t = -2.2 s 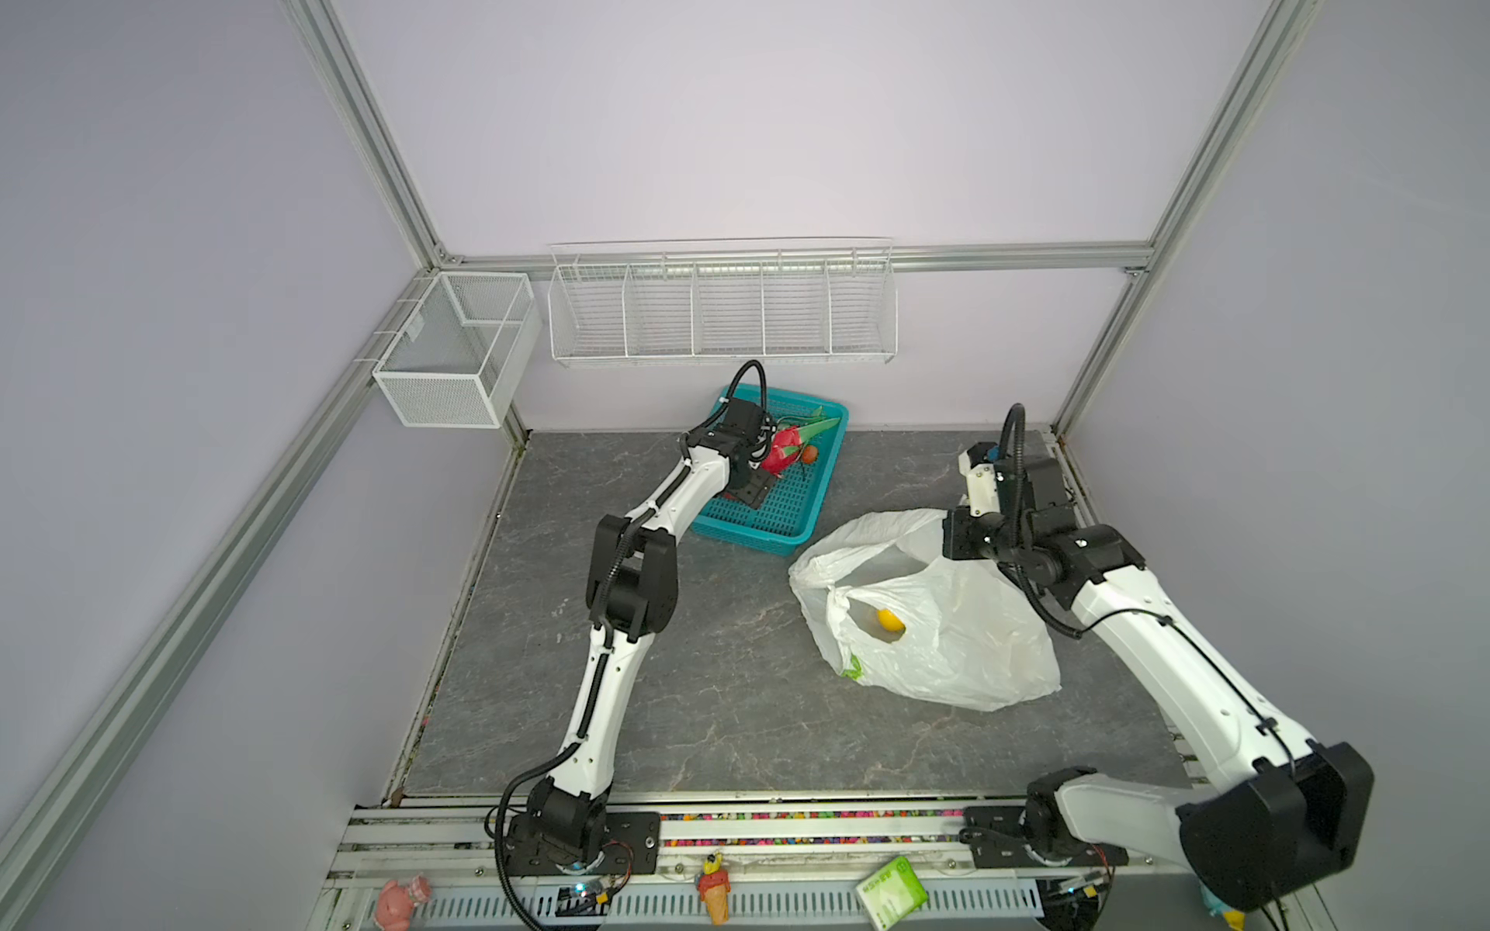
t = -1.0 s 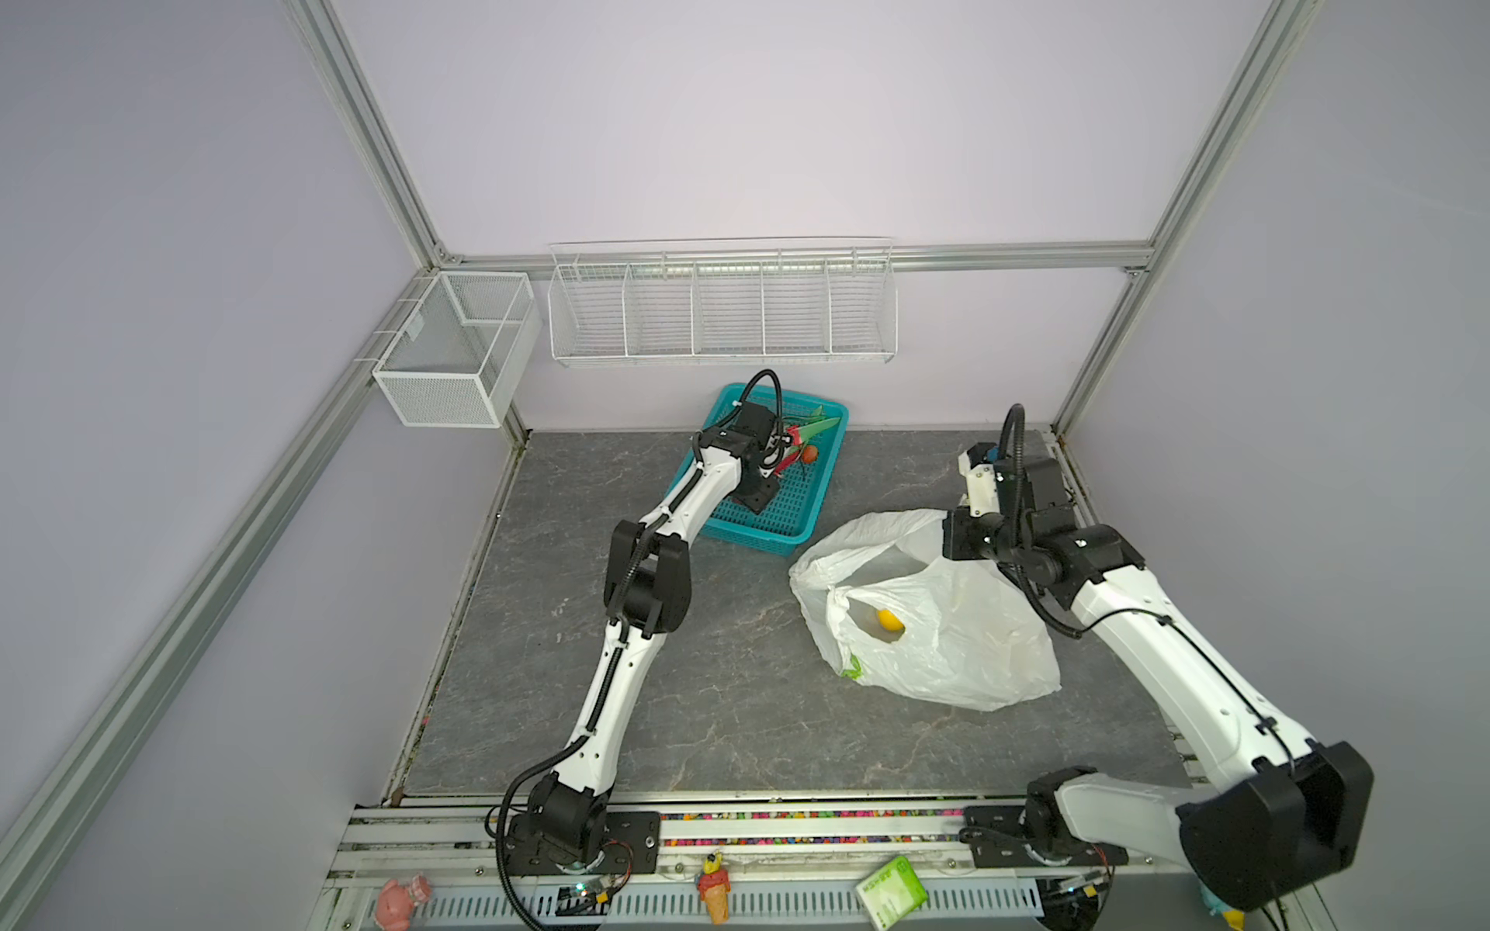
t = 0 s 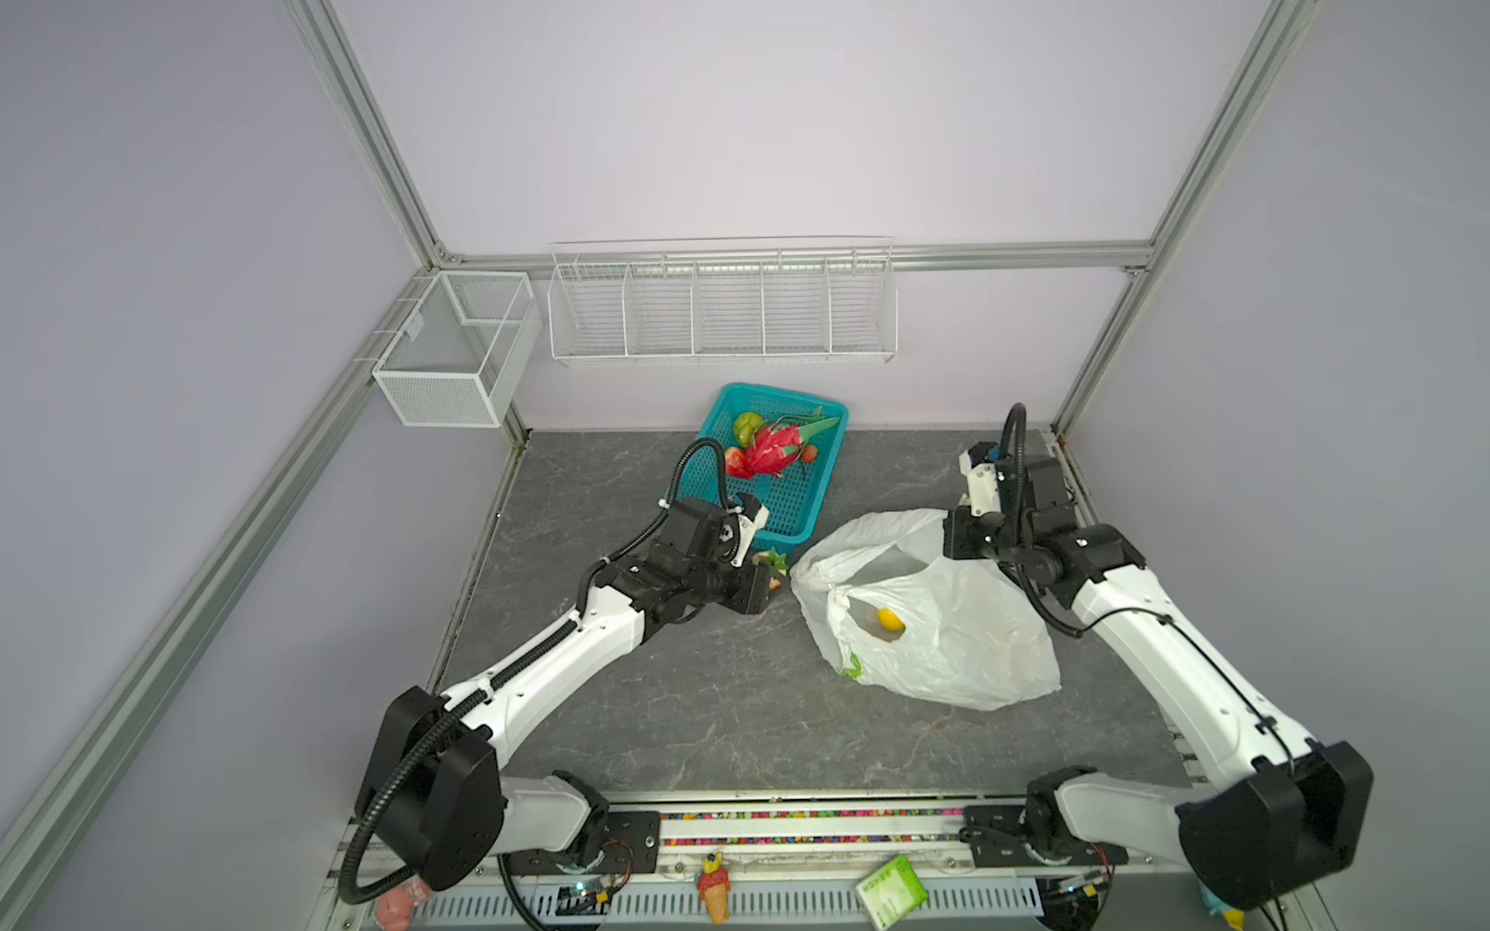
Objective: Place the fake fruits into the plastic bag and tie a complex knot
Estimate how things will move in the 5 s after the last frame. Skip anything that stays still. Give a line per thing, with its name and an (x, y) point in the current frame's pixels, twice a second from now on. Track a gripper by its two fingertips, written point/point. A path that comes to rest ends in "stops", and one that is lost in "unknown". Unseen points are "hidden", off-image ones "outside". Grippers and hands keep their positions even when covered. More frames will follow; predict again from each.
red-green fake mango: (771, 573) (820, 577) (856, 589) (872, 612) (888, 635) stops
robot's left gripper: (756, 573)/(783, 584) (808, 598)/(833, 608) (865, 601)/(889, 613) (874, 601)/(903, 613) (862, 594)/(893, 610) (801, 607)/(825, 624) (721, 483)/(757, 489) (717, 444)/(750, 454) (730, 438)/(767, 455) (733, 436)/(770, 456) (731, 448)/(768, 474)

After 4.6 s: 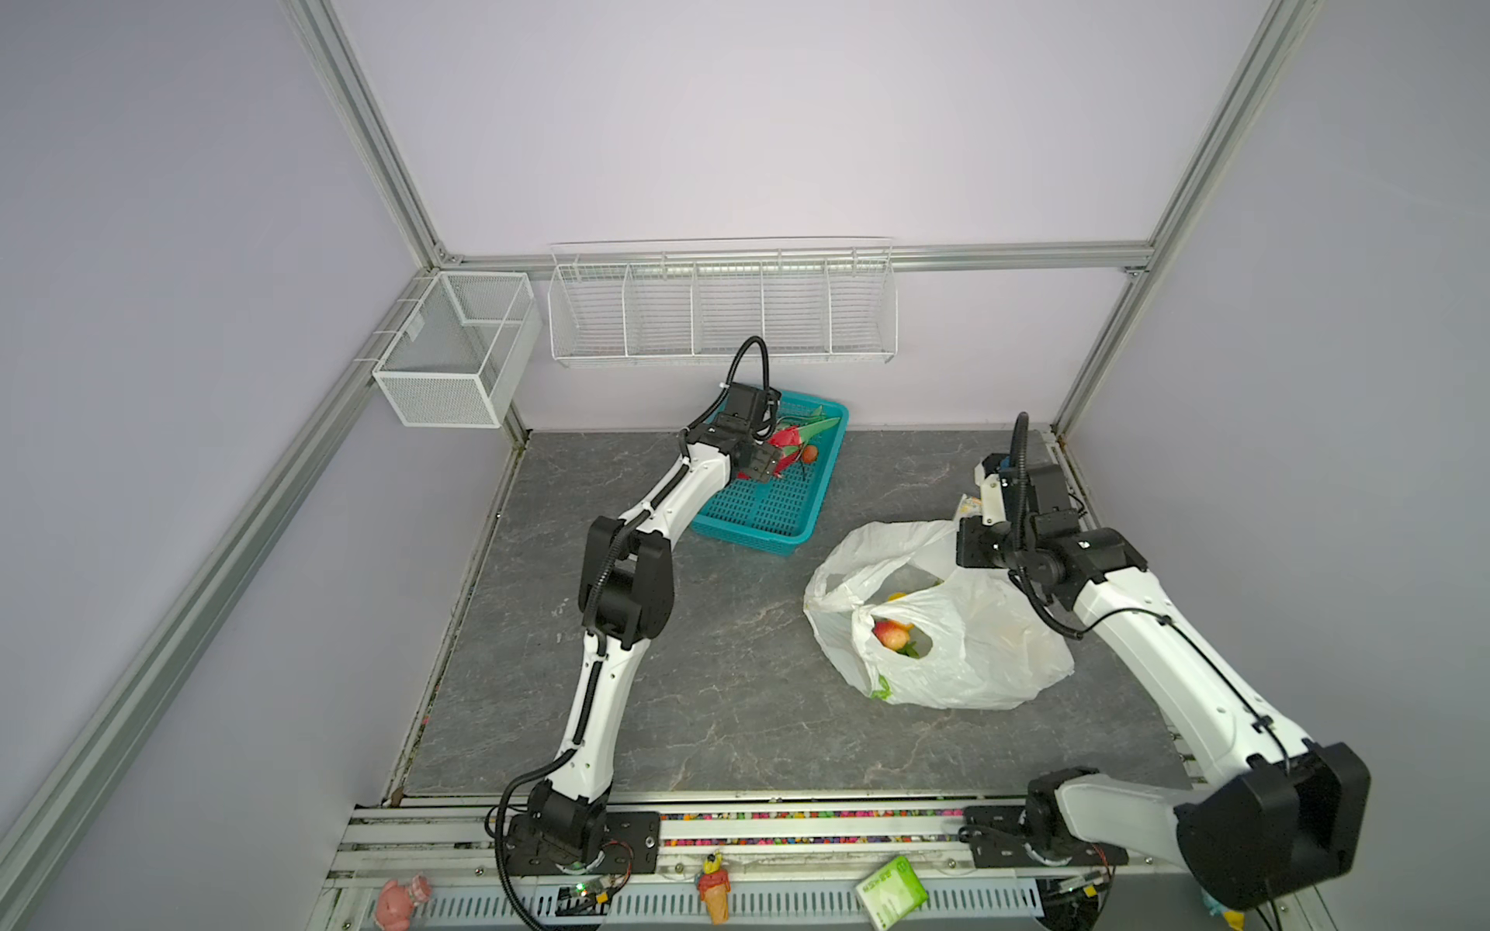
pink dragon fruit with green leaves: (782, 445) (782, 445) (784, 445) (785, 446) (786, 455) (787, 488) (788, 556) (789, 624) (802, 635) (823, 607) (853, 591)
robot's left gripper: (732, 438)/(769, 460) (735, 444)/(773, 472) (754, 432)/(789, 463) (765, 431)/(794, 463) (762, 453)/(791, 485) (738, 448)/(779, 476) (718, 503)/(768, 520) (749, 644)/(793, 679) (744, 653)/(789, 685) (763, 624)/(808, 659) (813, 594)/(855, 629)
robot's right gripper: (966, 531)/(967, 531) (959, 534)/(960, 534) (955, 531)/(957, 531) (954, 532)/(955, 532) (951, 530)/(952, 530) (948, 529)/(949, 529) (938, 526)/(939, 526) (930, 521)/(931, 521) (926, 525)/(927, 525) (912, 530)/(913, 530) (897, 543)/(899, 543)

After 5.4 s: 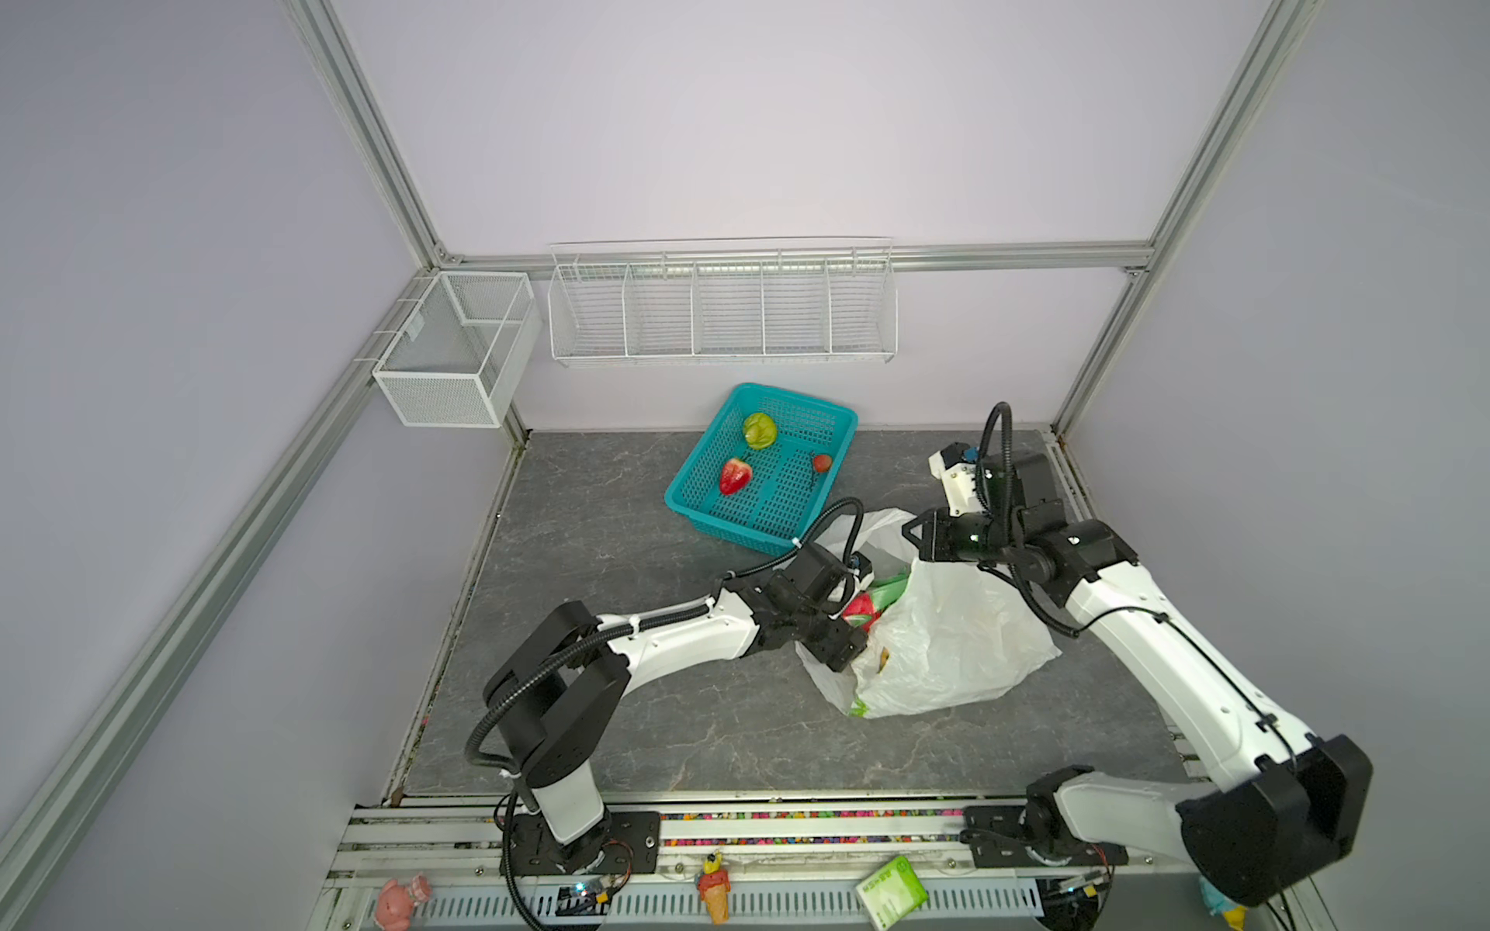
robot's left gripper: (826, 609)/(863, 646) (853, 586)/(892, 619) (845, 592)/(885, 622) (850, 579)/(893, 612) (825, 584)/(854, 612) (714, 472)/(751, 475) (717, 451)/(754, 458) (724, 450)/(759, 460) (727, 471)/(759, 483) (733, 473)/(757, 482) (750, 465)/(776, 475)

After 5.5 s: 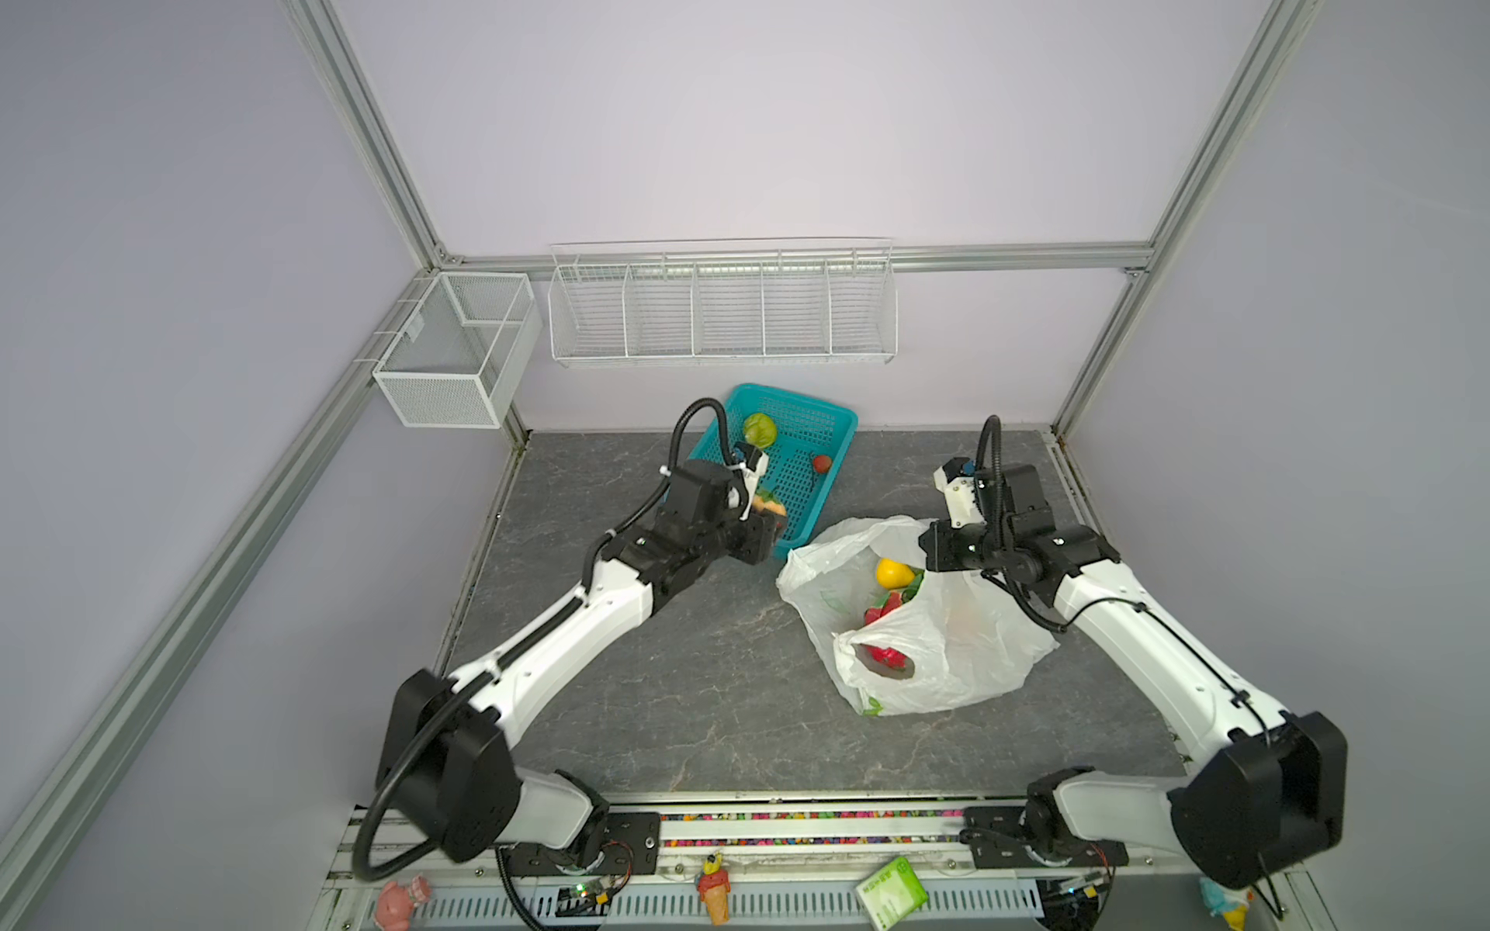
white plastic bag with lemon print: (920, 612) (924, 613) (927, 614) (929, 614) (928, 614) (925, 614) (923, 614) (907, 610) (891, 610) (880, 608) (876, 601)
pink dragon fruit with green leaves: (887, 624) (887, 624) (887, 624) (887, 624) (887, 624) (887, 624) (884, 625) (868, 629) (852, 631) (841, 633) hidden
red fake apple: (766, 512) (822, 547) (866, 575) hidden hidden (857, 580) (854, 580) (839, 583) (821, 588) (808, 591) (808, 590)
yellow fake lemon: (894, 573) (894, 573) (894, 573) (896, 572) (896, 571) (896, 570) (891, 569) (865, 567) (847, 571) (834, 575) (833, 574)
robot's left gripper: (754, 510)/(784, 522) (852, 565)/(878, 587) (850, 562)/(876, 581) (848, 556)/(884, 579) (855, 552)/(887, 577) (778, 540)/(825, 570) (795, 548)/(814, 559) (784, 566)/(786, 566) (796, 582)/(798, 582) (784, 577)/(785, 578) (778, 569)/(779, 569)
robot's right gripper: (921, 536)/(922, 536) (922, 536)/(923, 536) (917, 536)/(918, 536) (918, 536)/(919, 536) (919, 536)/(920, 536) (918, 537)/(920, 537) (916, 536)/(917, 536) (853, 509)/(858, 508) (860, 535)/(906, 517) (819, 700)/(840, 658) (788, 697)/(803, 661)

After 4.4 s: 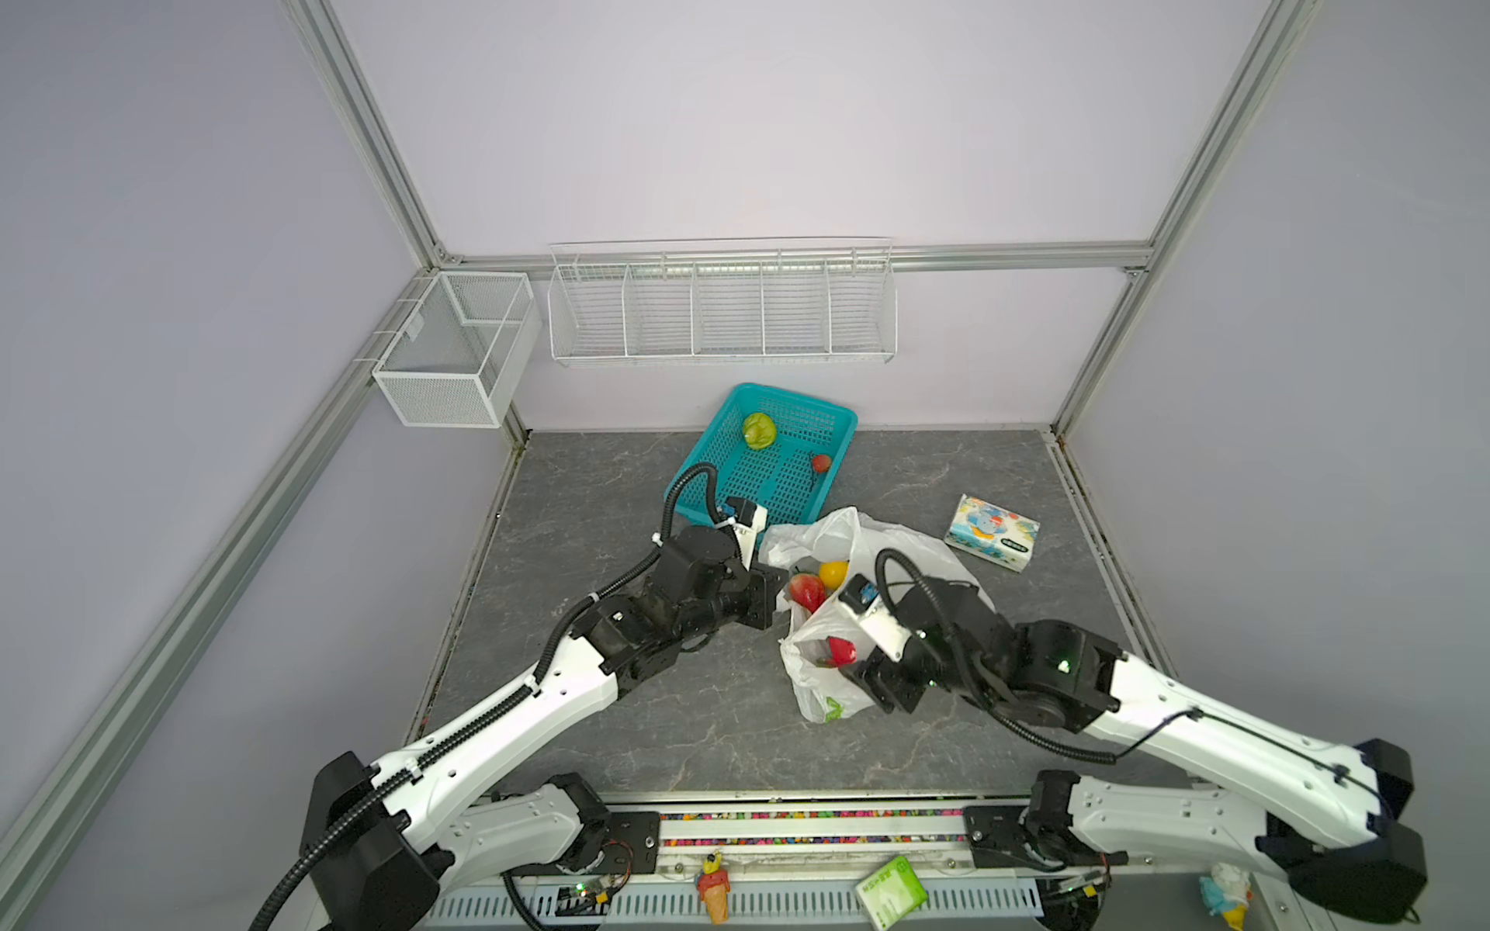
white plastic bag with lemon print: (880, 610) (878, 601) (870, 602) (860, 592) (831, 579) (816, 574) (831, 573) stops
robot's left gripper: (784, 575)/(785, 575) (780, 571)/(781, 571) (777, 568)/(779, 568) (761, 535)/(762, 535) (697, 474)/(699, 475) (695, 474)/(697, 474) (737, 474)/(738, 475) (746, 483)/(747, 483) stops
robot's right gripper: (838, 663)/(867, 624) (788, 698)/(803, 660) (796, 674)/(799, 665) (932, 564)/(933, 563) (961, 508)/(962, 507) (944, 506)/(945, 505) (953, 499)/(963, 496) (930, 471)/(1004, 442) (800, 509)/(847, 457) (748, 535)/(779, 483) (749, 521)/(753, 513)

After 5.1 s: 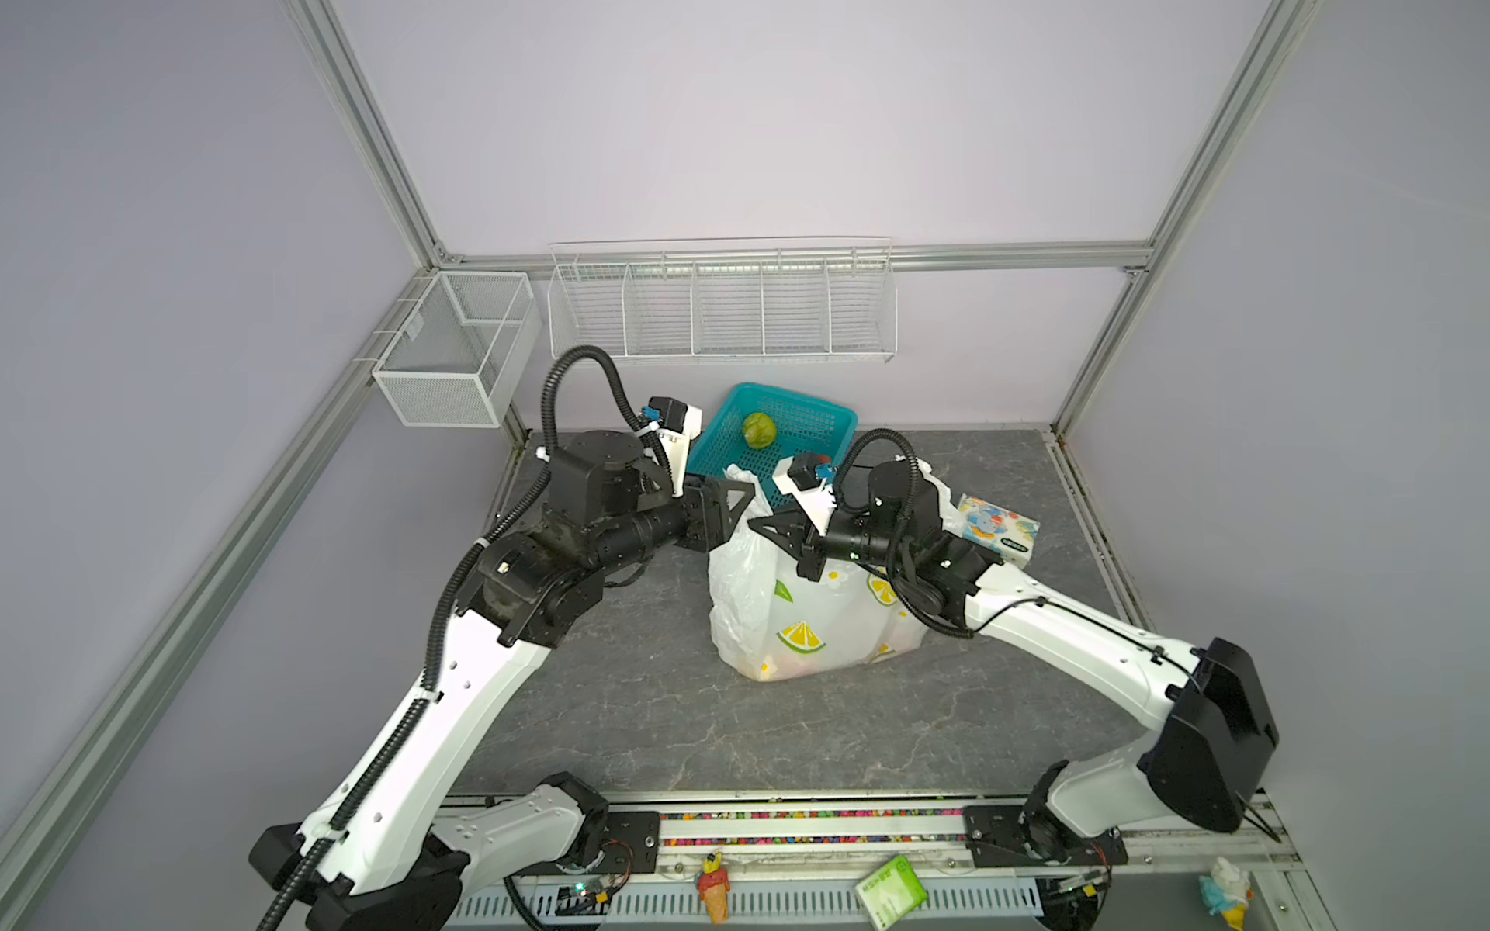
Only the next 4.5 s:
robot's left gripper: (718, 484)/(752, 491) (710, 479)/(755, 524) (755, 495)/(756, 497) (757, 493)/(758, 494) (752, 485)/(753, 485) stops
robot's right gripper: (752, 521)/(752, 520) (752, 537)/(752, 536) (752, 544)/(757, 527) (710, 567)/(753, 511) (731, 524)/(753, 512) (733, 545)/(763, 525) (732, 547)/(767, 491) (733, 547)/(739, 534) (749, 548)/(784, 504) (719, 536)/(771, 495)

